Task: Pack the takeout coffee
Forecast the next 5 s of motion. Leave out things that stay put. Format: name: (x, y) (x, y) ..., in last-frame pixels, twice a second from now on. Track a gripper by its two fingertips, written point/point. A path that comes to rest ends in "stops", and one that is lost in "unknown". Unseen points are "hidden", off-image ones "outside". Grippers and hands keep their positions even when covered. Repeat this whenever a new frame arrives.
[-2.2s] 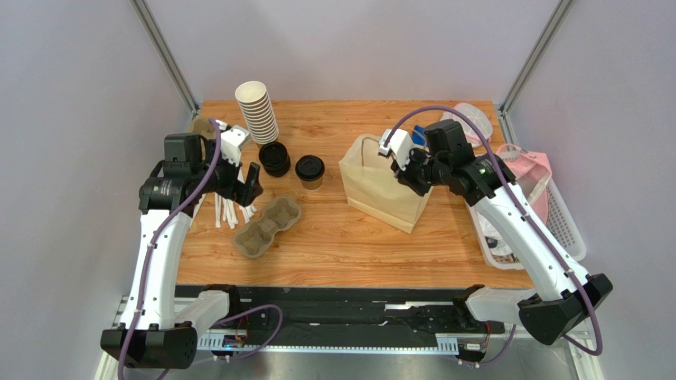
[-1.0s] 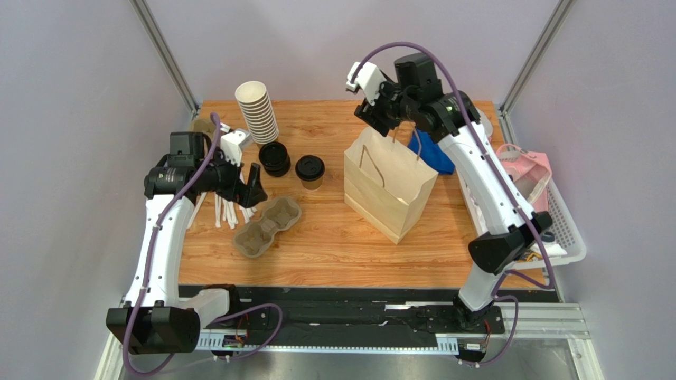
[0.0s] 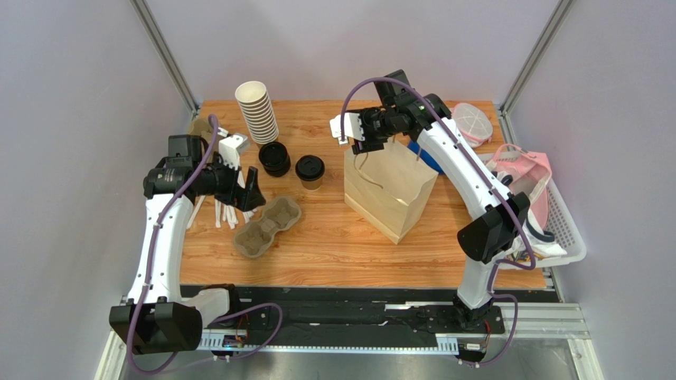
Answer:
brown paper bag: (389, 184) (389, 189) (389, 196) (387, 197) (376, 199) (374, 199) (372, 199) (367, 199) (361, 197) stops
cardboard cup carrier: (267, 227) (267, 227) (267, 227) (267, 227) (267, 227) (271, 230) (276, 198) (282, 153) (305, 126) (347, 144) (359, 164)
robot's left gripper: (242, 190)/(265, 201) (242, 191)/(263, 203) (265, 174)/(265, 200) (288, 179)/(281, 196) (294, 191)/(287, 203) (290, 201)/(290, 202) (280, 177)/(280, 177) (243, 117)/(243, 117) (270, 93)/(270, 93) (324, 115)/(324, 115) (341, 140)/(341, 140)
robot's right gripper: (359, 145)/(355, 127) (362, 138)/(362, 138) (372, 141)/(372, 141) (379, 139)/(379, 139) (379, 141)/(379, 141) (379, 141)/(379, 141) (381, 142)/(381, 142) (384, 142)/(384, 142) (385, 144)/(385, 144) (384, 145)/(384, 145) (377, 147)/(377, 147)

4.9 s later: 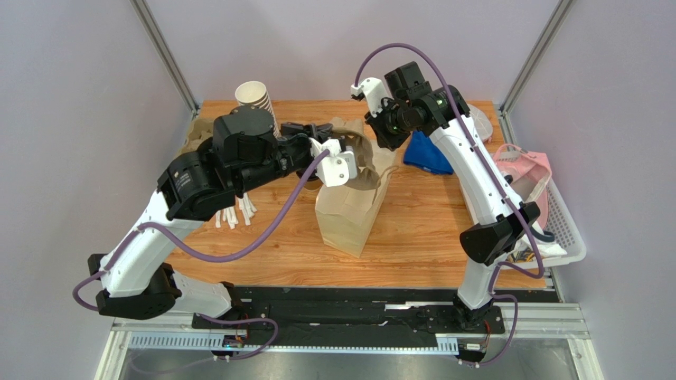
brown paper bag: (355, 195) (354, 199) (346, 203) (339, 214) (336, 227) (335, 235) (334, 241) (332, 240) (333, 238) (338, 233) (349, 223)
cardboard cup carrier: (354, 156) (358, 176) (347, 187) (343, 208) (339, 230) (337, 244) (336, 253) (334, 253) (335, 251) (338, 245) (349, 232)
robot's left gripper: (333, 129)/(333, 129) (337, 156)/(337, 156) (328, 161)/(328, 161) (338, 191)/(338, 191) (338, 209)/(338, 209) (337, 223)/(337, 223) (337, 229)/(337, 229) (337, 228)/(336, 232) (341, 216)/(340, 231) (344, 212)/(342, 232) (334, 211)/(332, 235)
robot's right gripper: (381, 145)/(381, 145) (374, 149)/(374, 149) (368, 154)/(368, 154) (357, 168)/(357, 168) (355, 181)/(355, 181) (351, 189)/(351, 189) (350, 190)/(350, 190) (349, 192)/(349, 191) (348, 191)/(348, 191) (355, 183)/(355, 183) (366, 171)/(366, 171)

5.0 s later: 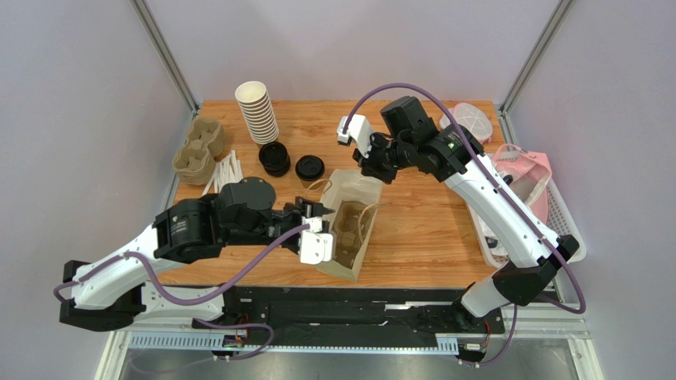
brown paper bag: (348, 224) (362, 216) (368, 216) stops
cardboard cup carrier: (348, 232) (362, 226) (367, 226) stops
robot's left gripper: (335, 213)/(333, 236) (288, 148)/(303, 172) (290, 148)/(312, 165) (295, 148)/(318, 161) (298, 151)/(320, 164) (300, 158)/(320, 170) stops
robot's right gripper: (365, 172)/(365, 172) (394, 170)/(394, 170) (401, 178)/(408, 170) (399, 180)/(414, 165) (400, 176)/(417, 161) stops

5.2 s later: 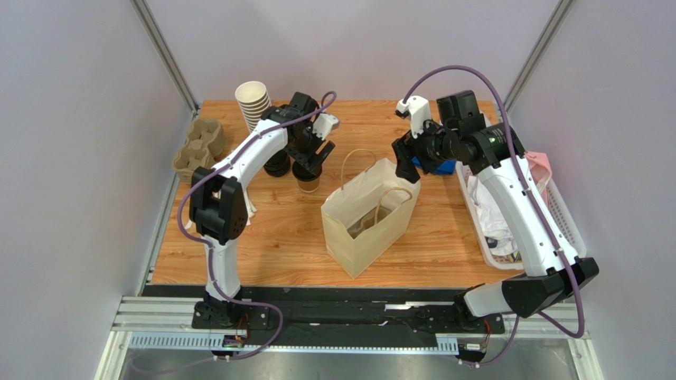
brown paper bag: (369, 216) (369, 216) (369, 216) (369, 216) (368, 219) (367, 225) (365, 230) (365, 232) (363, 223) (361, 211) (361, 219)
cardboard cup carrier: (368, 226) (368, 226) (368, 226) (368, 226) (368, 226) (367, 228) (365, 233) (365, 234) (365, 224) (364, 211) (363, 218)
coffee cup with black lid: (307, 175) (297, 136) (328, 173) (352, 183) (360, 201) (360, 215) (356, 221) (354, 223) (353, 217) (348, 210) (344, 214)
robot's left gripper: (302, 160)/(318, 173) (281, 120)/(300, 142) (311, 150)/(318, 187) (351, 164)/(354, 196) (366, 180)/(366, 211) (364, 200)/(363, 229) (367, 206)/(364, 235) (365, 210)/(361, 239) (353, 200)/(353, 229) (341, 191)/(349, 219) (335, 188)/(347, 215)
robot's right gripper: (398, 173)/(417, 156) (400, 169)/(420, 152) (399, 166)/(418, 149) (399, 169)/(413, 157) (402, 174)/(402, 174) (398, 205)/(405, 196) (392, 185)/(402, 164) (372, 183)/(375, 161) (370, 177)/(370, 177) (374, 172)/(374, 171) (380, 186)/(380, 186)

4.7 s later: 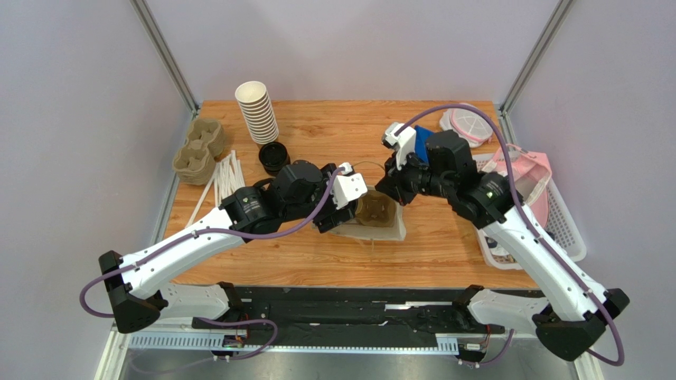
brown paper bag: (363, 213) (360, 224) (351, 236) (347, 235) (344, 247) stops
cardboard cup carrier: (364, 211) (363, 224) (357, 233) (353, 233) (350, 244) (350, 247) (350, 243) (349, 241) stops
coffee cup with black lid: (343, 209) (344, 218) (339, 229) (337, 231) (337, 238) stops
robot's left gripper: (336, 188)/(346, 215) (339, 190)/(350, 217) (338, 218)/(344, 245) (335, 217)/(342, 245) (339, 227)/(341, 255) (339, 230)/(339, 257) (334, 227)/(335, 255) (345, 226)/(345, 253) (354, 228)/(354, 256) (358, 229)/(357, 255) (360, 228)/(359, 253)
robot's right gripper: (376, 187)/(376, 186) (378, 193)/(378, 193) (370, 207)/(382, 196) (365, 207)/(365, 207) (362, 222)/(362, 222) (363, 221)/(363, 220) (359, 212)/(359, 211) (356, 208)/(356, 208) (352, 214)/(352, 214) (352, 217)/(353, 217) (355, 221)/(355, 221)

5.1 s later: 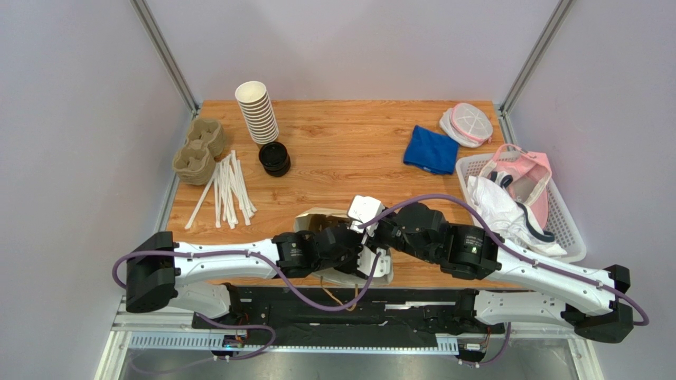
brown paper bag: (342, 247) (348, 240) (362, 225) (355, 228) (349, 228) (349, 232) stops
cardboard cup carrier: (344, 241) (349, 237) hidden hidden (353, 228) stops
coffee cup with black lid: (333, 237) hidden hidden hidden (357, 227) (353, 227) (343, 223) stops
robot's left gripper: (361, 227)/(359, 253) (368, 227)/(365, 253) (379, 223)/(374, 248) (373, 223)/(367, 249) (361, 223)/(356, 250) (353, 220)/(349, 247) (340, 217)/(336, 243) (339, 213)/(335, 238) stops
robot's right gripper: (355, 221)/(355, 220) (359, 217)/(359, 217) (369, 203)/(369, 203) (366, 204)/(366, 204) (366, 204)/(366, 204) (370, 202)/(370, 202) (368, 202)/(368, 202) (365, 206)/(365, 206) stops

